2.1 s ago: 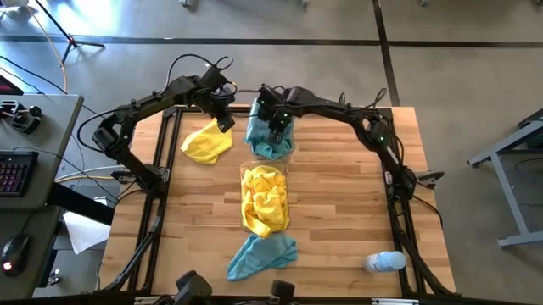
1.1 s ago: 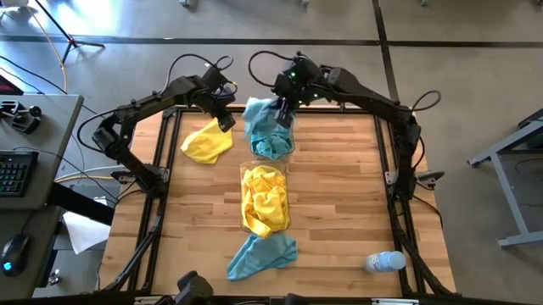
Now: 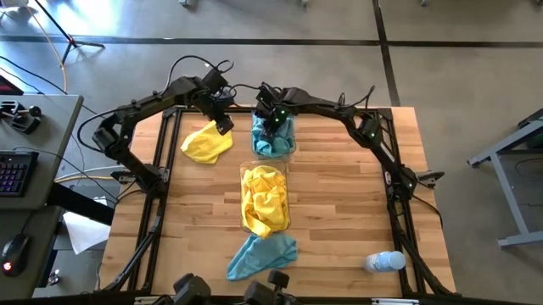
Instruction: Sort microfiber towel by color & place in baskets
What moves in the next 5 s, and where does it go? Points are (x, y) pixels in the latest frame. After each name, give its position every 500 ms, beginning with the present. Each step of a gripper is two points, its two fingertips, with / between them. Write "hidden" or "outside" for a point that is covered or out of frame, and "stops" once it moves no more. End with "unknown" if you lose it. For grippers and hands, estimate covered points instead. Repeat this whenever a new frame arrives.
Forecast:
yellow microfiber towel: (208, 141) (208, 141) (208, 141) (208, 141) (208, 141) (203, 143) (209, 150) (226, 157) (266, 164) (275, 183) (264, 198)
robot's left gripper: (227, 121)/(230, 126) (223, 117)/(227, 121) (221, 114)/(224, 119) (218, 118)/(221, 122) (208, 139)/(211, 143) (205, 148)/(206, 150) (210, 154)/(210, 154) (222, 151)/(222, 151) (256, 162)/(256, 162) (273, 183)/(273, 183) (252, 196)/(252, 196)
robot's right gripper: (267, 131)/(267, 131) (264, 130)/(267, 125) (269, 117)/(273, 110) (285, 125)/(289, 119) (293, 119)/(298, 113) (288, 116)/(293, 109) (311, 133)/(315, 125) (322, 169)/(326, 163) (327, 179)/(331, 173) stops

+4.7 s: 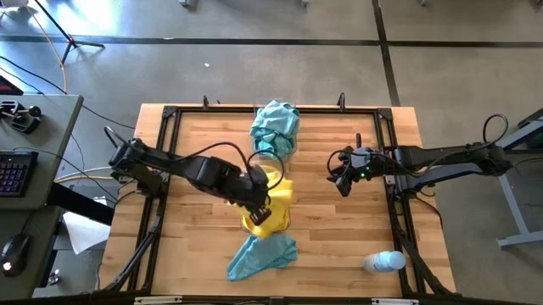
yellow microfiber towel: (271, 194) (260, 200) (264, 202) (265, 202) (263, 199) (265, 198) stops
robot's left gripper: (262, 198)/(262, 198) (260, 190)/(260, 190) (262, 196)/(262, 197) (263, 192)/(266, 198) (261, 189)/(263, 197) (259, 180)/(262, 187) (238, 193)/(241, 202) (243, 196)/(246, 204) (263, 190)/(266, 197) (265, 189)/(268, 195) (267, 187)/(270, 193)
robot's right gripper: (327, 179)/(331, 173) (327, 176)/(331, 170) (328, 176)/(332, 171) (328, 176)/(332, 170) (328, 176)/(332, 170) (325, 175)/(329, 169) (299, 190)/(300, 182) (278, 195)/(278, 186) (274, 199)/(275, 190) (272, 199)/(273, 190) (277, 199)/(277, 190)

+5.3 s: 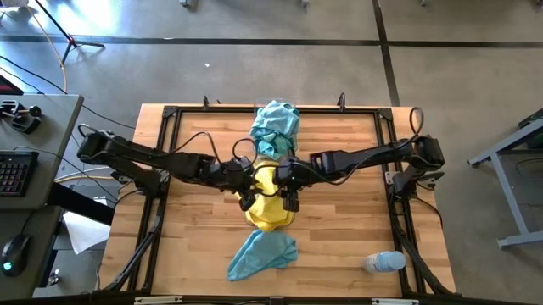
blue microfiber towel: (261, 255) (261, 255) (261, 255) (261, 255) (261, 255) (261, 255) (261, 255) (260, 255) (259, 254) (273, 254) (285, 198)
robot's left gripper: (260, 184)/(263, 191) (237, 183)/(240, 190) (217, 183)/(220, 190) (210, 186)/(213, 193) (210, 186)/(213, 193) (210, 186)/(213, 193) (210, 188)/(212, 195) (209, 190)/(211, 198) (209, 192)/(210, 199) (209, 192)/(210, 199) (211, 185)/(212, 193)
robot's right gripper: (276, 194)/(276, 185) (260, 199)/(259, 189) (263, 196)/(265, 187) (269, 196)/(272, 189) (269, 195)/(273, 187) (271, 186)/(276, 178) (293, 228)/(300, 221) (290, 253)/(298, 248) (284, 257)/(288, 254) (287, 257)/(287, 257) (291, 198)/(291, 198)

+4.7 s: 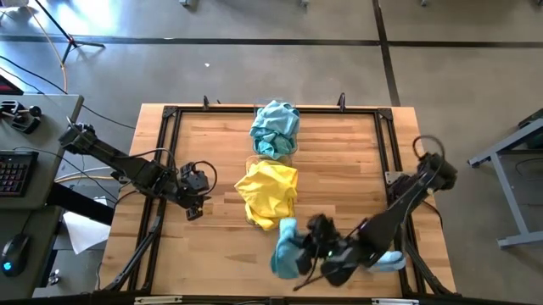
blue microfiber towel: (288, 250) (283, 164) (282, 117) (272, 129) stops
robot's left gripper: (210, 190)/(211, 197) (211, 182)/(213, 189) (211, 170)/(214, 176) (208, 157)/(213, 163) (207, 154)/(212, 159) (207, 154)/(212, 159) (206, 153)/(212, 158) (206, 152)/(211, 156) (205, 152)/(211, 156) stops
robot's right gripper: (291, 241)/(291, 241) (292, 164)/(292, 164) (294, 113)/(294, 113) (280, 121)/(280, 121) (274, 123)/(274, 122) (269, 132)/(273, 127) (272, 117)/(276, 112) (266, 128)/(270, 122) (268, 139)/(272, 133) (269, 136)/(273, 131) (270, 126)/(274, 120)

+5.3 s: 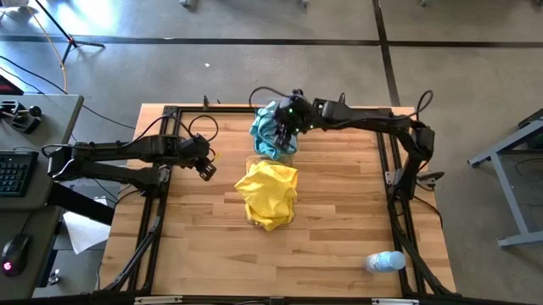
robot's left gripper: (205, 157)/(210, 162) (208, 167)/(212, 172) (211, 178)/(214, 184) (212, 185)/(214, 191) (212, 186)/(214, 192) (212, 186)/(214, 192) (212, 186)/(214, 192) (211, 185)/(212, 192) (214, 181)/(214, 181) (234, 183)/(234, 183) (219, 175)/(219, 175)
robot's right gripper: (271, 134)/(275, 127) (264, 171)/(265, 165) (266, 190)/(266, 190) (268, 194)/(268, 194) (269, 198)/(269, 198) (269, 198)/(269, 197) (267, 196)/(269, 191) (296, 188)/(298, 184) (325, 187)/(325, 187) (324, 185)/(324, 185) (328, 180)/(328, 180)

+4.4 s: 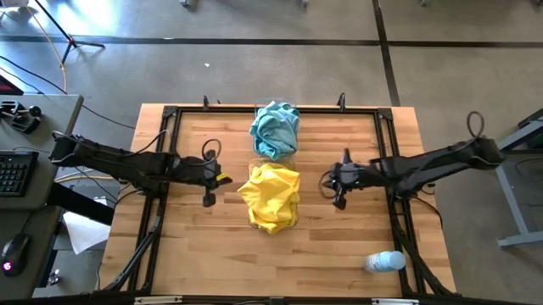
robot's left gripper: (232, 181)/(232, 181) (224, 178)/(224, 178) (212, 173)/(212, 173) (214, 179)/(214, 179) stops
robot's right gripper: (322, 185)/(322, 185) (328, 179)/(328, 179) (329, 180)/(329, 180) (329, 180)/(329, 180) (327, 178)/(327, 178) (331, 186)/(331, 186) (338, 181)/(338, 181) (343, 178)/(343, 178) stops

